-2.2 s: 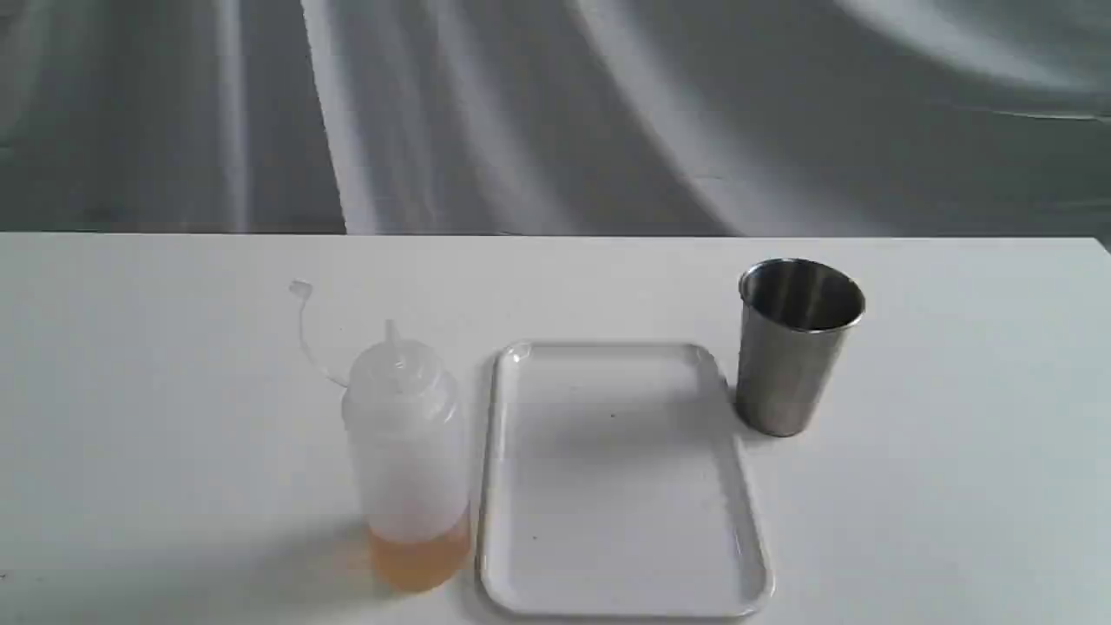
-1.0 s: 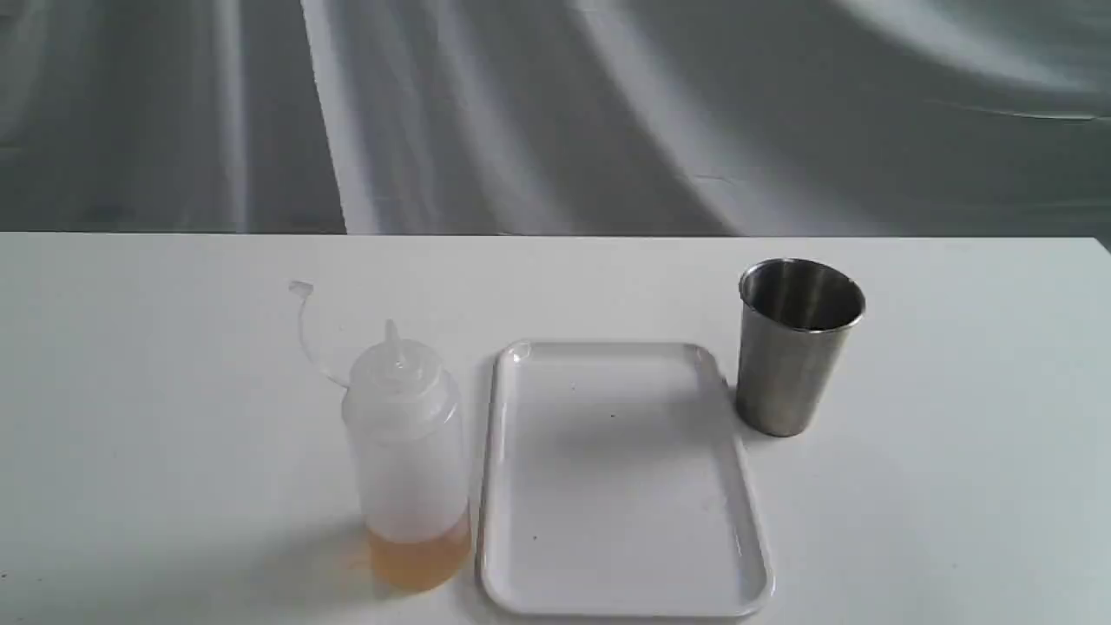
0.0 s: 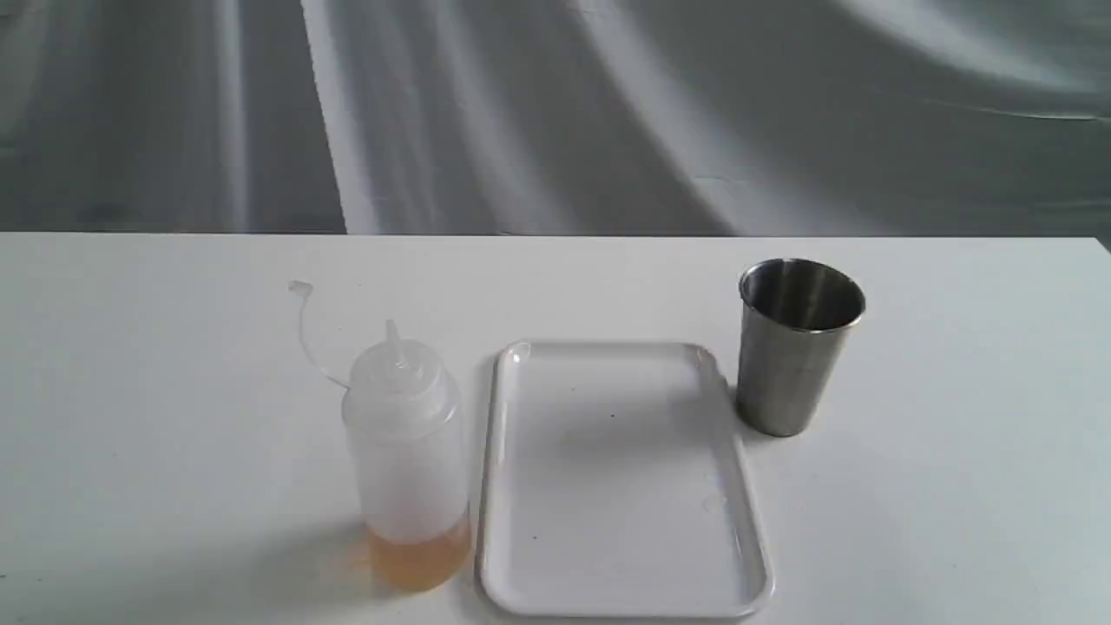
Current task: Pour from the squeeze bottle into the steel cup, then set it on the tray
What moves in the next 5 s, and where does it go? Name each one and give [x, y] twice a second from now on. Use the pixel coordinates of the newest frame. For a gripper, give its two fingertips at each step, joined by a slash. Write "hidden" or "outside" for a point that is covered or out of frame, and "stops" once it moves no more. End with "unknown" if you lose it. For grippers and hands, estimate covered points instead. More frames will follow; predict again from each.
robot's right gripper: outside [1036, 259]/[1036, 259] [538, 439]/[538, 439] [441, 604]/[442, 603] [457, 555]/[457, 555] [443, 577]/[479, 543] [397, 617]/[512, 505] [360, 518]/[474, 431] [323, 479]/[438, 403] [338, 481]/[431, 418] [339, 482]/[420, 423]

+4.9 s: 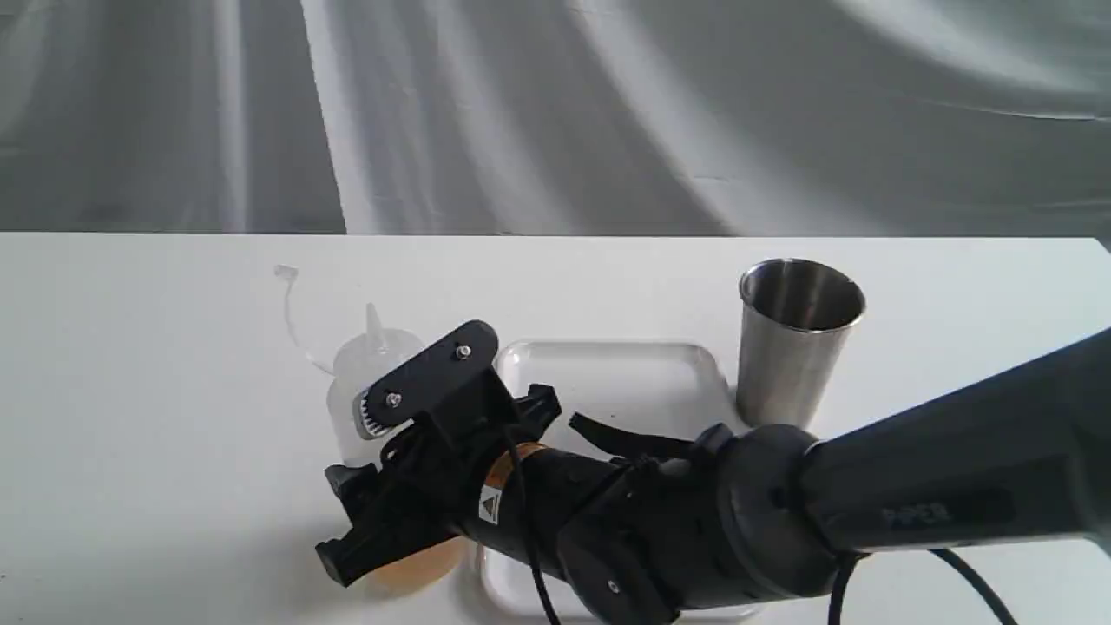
translucent squeeze bottle with amber liquid: [396, 455] [403, 404] [533, 271] [903, 196] [1094, 193] [1085, 209] [1076, 226] [1050, 210] [1016, 217] [1011, 212] [1007, 207]
robot's right gripper: [339, 482]/[420, 423] [334, 441]/[420, 383] [460, 310]/[544, 247] [819, 218]/[919, 163] [1039, 210]/outside [1055, 204]/outside [1039, 263]/outside [1012, 230]/[1093, 148] [1002, 261]/[1053, 170] [1002, 246]/[1052, 155] [1003, 244]/[1050, 151]

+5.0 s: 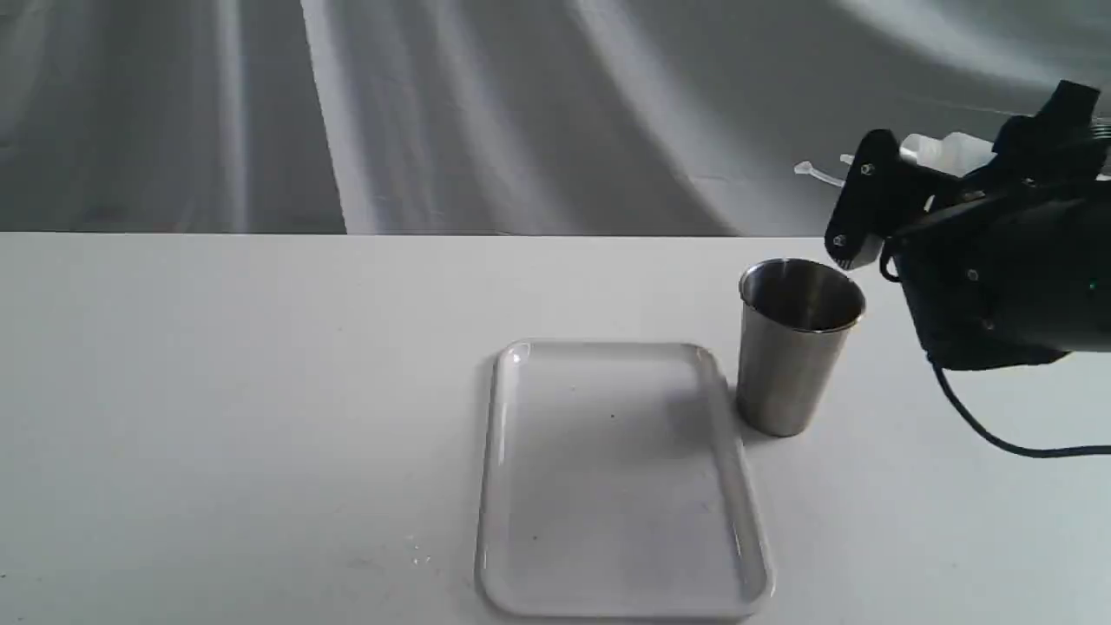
translucent squeeze bottle with amber liquid: [1007, 207] [1002, 220] [996, 234] [993, 233] [1000, 219] [1005, 202] [1008, 195] [1009, 194] [1011, 192] [1014, 188] [1018, 182]
robot's right gripper: [1003, 244]/[1050, 151] [993, 249]/[1041, 157] [991, 282]/[1039, 192] [988, 280]/[1034, 188] [997, 258]/[1015, 160] [1018, 233]/[1020, 132] [1030, 228]/[1008, 131] [1032, 227]/[1006, 131] [1037, 226]/[1003, 132] [1049, 216]/[1011, 122] [1054, 214]/[1010, 122]

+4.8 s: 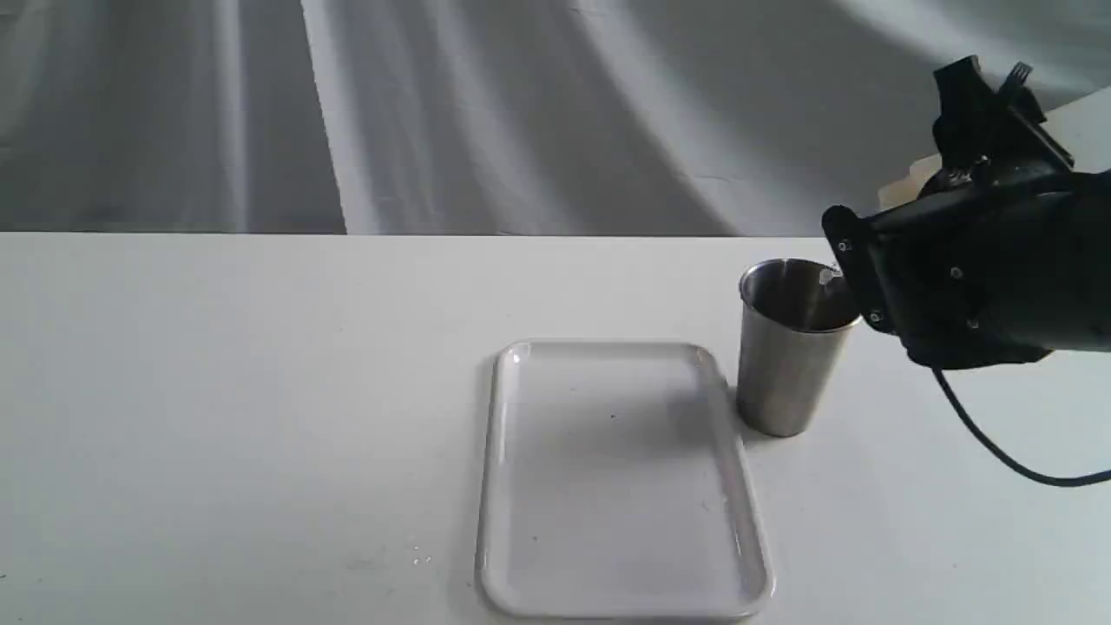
translucent squeeze bottle with amber liquid: [1017, 182] [1019, 182] [1019, 182] [1017, 181] [1016, 182] [1001, 208] [980, 245] [944, 250] [903, 181] [862, 113] [725, 143]
robot's right gripper: [1052, 214]/[1011, 121] [1054, 213]/[1009, 122] [1054, 214]/[1008, 123] [1051, 214]/[1011, 121] [1031, 218]/[1031, 117] [1017, 234]/[1051, 136] [944, 295]/[1001, 211] [886, 288]/[958, 216] [827, 187]/[924, 139] [794, 99]/[899, 54] [668, 124]/[761, 97]

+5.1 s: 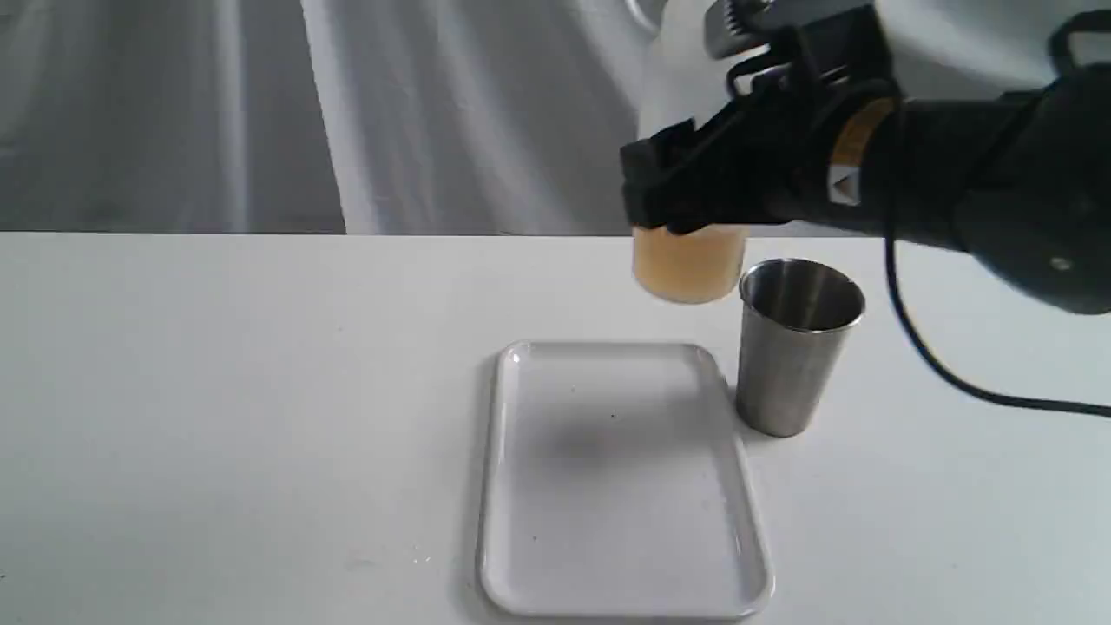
translucent squeeze bottle with amber liquid: [693, 154] [588, 297] [589, 334] [590, 371] [590, 385] [590, 385] [597, 392] stops
robot's right gripper: [626, 165]/[714, 132] [538, 307]/[614, 272] [542, 372]/[614, 331] [544, 401]/[615, 360] [542, 402]/[613, 360] [542, 402]/[613, 360] [533, 419]/[629, 361] [546, 354]/[655, 294] [680, 259]/[826, 182] [906, 223]/[934, 210] [927, 234]/[927, 234]

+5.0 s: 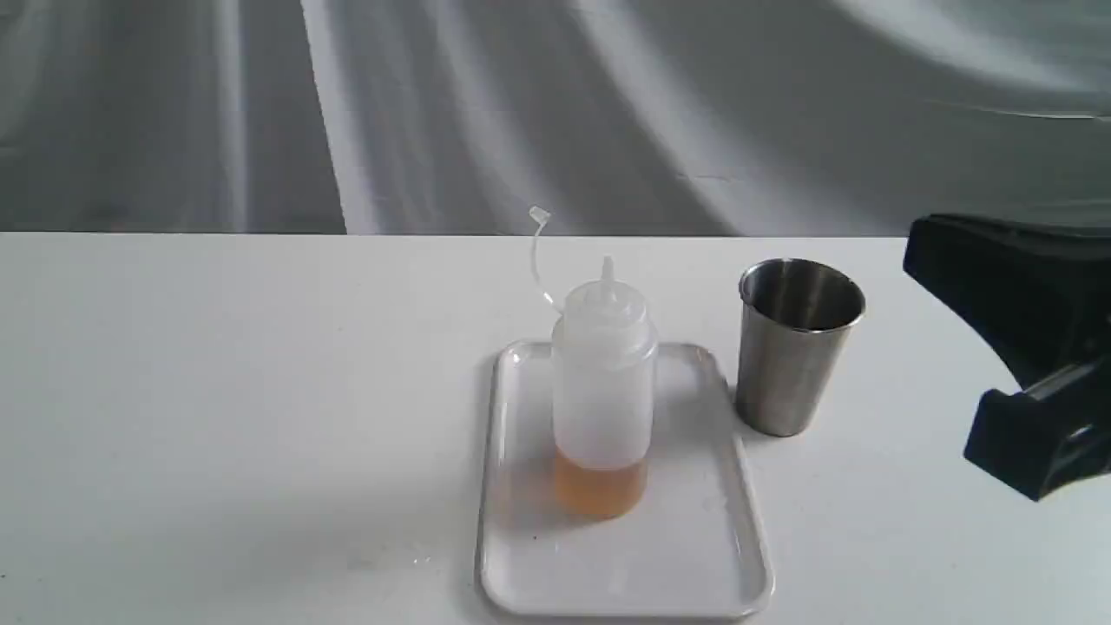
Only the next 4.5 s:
robot's right gripper: [927, 234]/[927, 234] outside outside outside outside outside stops

